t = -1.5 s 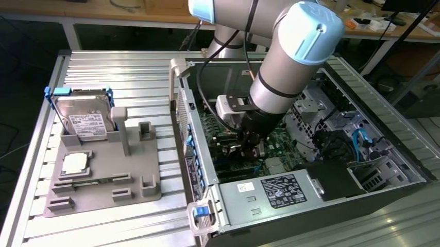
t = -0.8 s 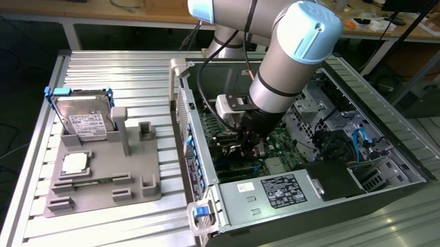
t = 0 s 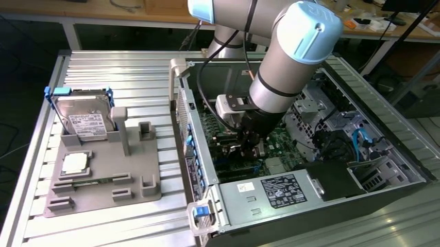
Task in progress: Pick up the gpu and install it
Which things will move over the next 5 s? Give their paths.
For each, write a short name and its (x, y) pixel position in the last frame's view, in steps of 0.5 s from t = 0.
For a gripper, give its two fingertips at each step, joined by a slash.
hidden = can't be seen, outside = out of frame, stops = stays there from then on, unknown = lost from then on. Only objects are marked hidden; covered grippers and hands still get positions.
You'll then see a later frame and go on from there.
gripper: (236, 150)/(238, 157) (235, 147)/(240, 161) (235, 147)/(240, 161) (235, 147)/(240, 160) (236, 145)/(241, 159) (237, 143)/(242, 157) (239, 141)/(243, 155) (240, 139)/(244, 153) (241, 138)/(246, 152) (242, 136)/(247, 150) (243, 139)/(246, 147)

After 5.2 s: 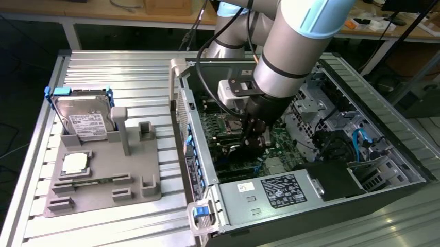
gripper: (243, 140)/(245, 146) (244, 143)/(244, 143) (244, 143)/(244, 143) (244, 143)/(244, 143) (240, 143)/(240, 143) (232, 144)/(232, 145) (227, 145)/(227, 146) (222, 146)/(222, 146) (218, 147)/(218, 147) stops

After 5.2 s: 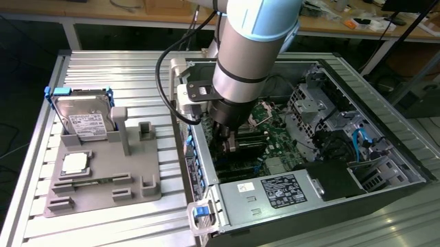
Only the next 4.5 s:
gripper: (216, 149)/(216, 149) (216, 149)/(216, 149) (217, 147)/(217, 148) (217, 145)/(217, 146) (218, 143)/(218, 144) (219, 141)/(219, 141) (219, 139)/(219, 140) (217, 139)/(217, 140) (212, 140)/(212, 140) (208, 139)/(208, 140)

